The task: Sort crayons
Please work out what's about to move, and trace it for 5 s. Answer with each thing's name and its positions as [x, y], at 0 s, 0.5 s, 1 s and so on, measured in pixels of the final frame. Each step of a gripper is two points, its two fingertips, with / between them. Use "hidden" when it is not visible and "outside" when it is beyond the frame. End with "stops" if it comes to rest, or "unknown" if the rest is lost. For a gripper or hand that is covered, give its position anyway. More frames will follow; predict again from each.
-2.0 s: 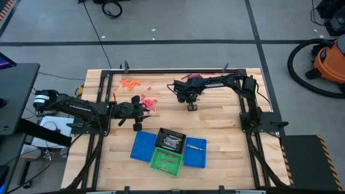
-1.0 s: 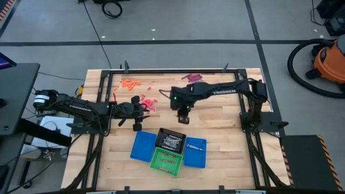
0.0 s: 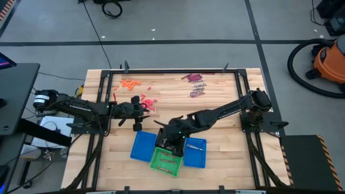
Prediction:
robot's right gripper: [165, 146]/[165, 146] [166, 151]/[166, 151] [166, 154]/[167, 153] [166, 157]/[166, 157] [167, 158]/[167, 156] [167, 155]/[167, 152] [174, 129]/[175, 126] [191, 110]/[192, 107] [197, 99]/[197, 97] [200, 98]/[201, 94] [199, 96]/[199, 93]

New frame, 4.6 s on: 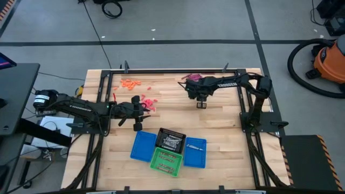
robot's right gripper: [200, 97]/[201, 94] [198, 96]/[198, 93] [199, 98]/[199, 95] [200, 104]/[200, 101] [201, 104]/[201, 103] [199, 105]/[199, 104] [192, 106]/[192, 106] [183, 113]/[183, 113] [172, 131]/[172, 131] [168, 142]/[168, 141] [167, 153]/[167, 153]

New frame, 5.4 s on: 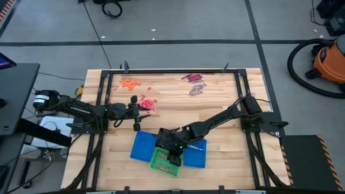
pink crayon: [196, 93] [196, 93] [196, 93] [196, 93] hidden hidden hidden hidden hidden hidden [190, 98]
robot's right gripper: [168, 159]/[168, 158] [169, 159]/[169, 158] [169, 160]/[169, 158] [173, 134]/[173, 131] [191, 106]/[191, 103] [198, 99]/[198, 96] [198, 95]/[198, 91] [198, 98]/[198, 95] [198, 100]/[198, 99] [198, 99]/[198, 99] [192, 100]/[192, 99]

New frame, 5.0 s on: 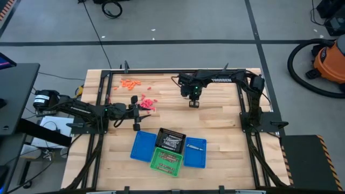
pink crayon: [190, 98] hidden hidden hidden [167, 155] [167, 158] [167, 161] [167, 163] stops
robot's right gripper: [192, 100]/[192, 99] [185, 107]/[185, 106] [178, 123]/[178, 123] [171, 141]/[171, 141] [170, 157]/[170, 157] [170, 163]/[170, 162] [171, 164]/[171, 162] [171, 145]/[172, 142] [178, 113]/[178, 111] [189, 98]/[189, 96] [196, 93]/[196, 89]

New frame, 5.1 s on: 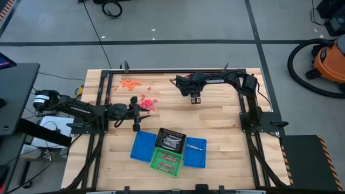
robot's left gripper: [150, 111]/[150, 116] [150, 111]/[150, 116] [150, 111]/[150, 116] [150, 111]/[150, 116] [150, 111]/[150, 116] [150, 111]/[150, 116] [150, 111]/[150, 116] [151, 109]/[152, 114] [151, 98]/[152, 103] [149, 92]/[151, 96] [152, 94]/[154, 99]
robot's right gripper: [195, 93]/[195, 88] [195, 96]/[195, 92] [196, 98]/[195, 95] [195, 96]/[195, 96] [195, 98]/[195, 97] [193, 109]/[193, 108] [193, 129]/[193, 129] [195, 142]/[195, 141] [196, 146]/[196, 145] [200, 147]/[200, 147] [199, 147]/[199, 144]

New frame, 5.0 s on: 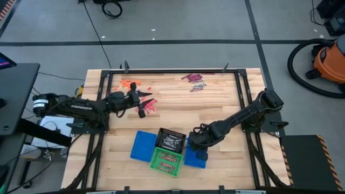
brownish pink crayon: [197, 90] [197, 90] [197, 90] [197, 90] [197, 90] [197, 90] [197, 90] [195, 93] [190, 96] [180, 105] [175, 115]
robot's right gripper: [199, 147]/[199, 144] [203, 128]/[204, 125] [197, 113]/[197, 111] [194, 104]/[194, 102] [196, 95]/[196, 91] [197, 92]/[198, 88] [200, 95]/[200, 92] [197, 95]/[197, 95] [193, 95]/[193, 95] [182, 105]/[182, 105] [175, 121]/[175, 121]

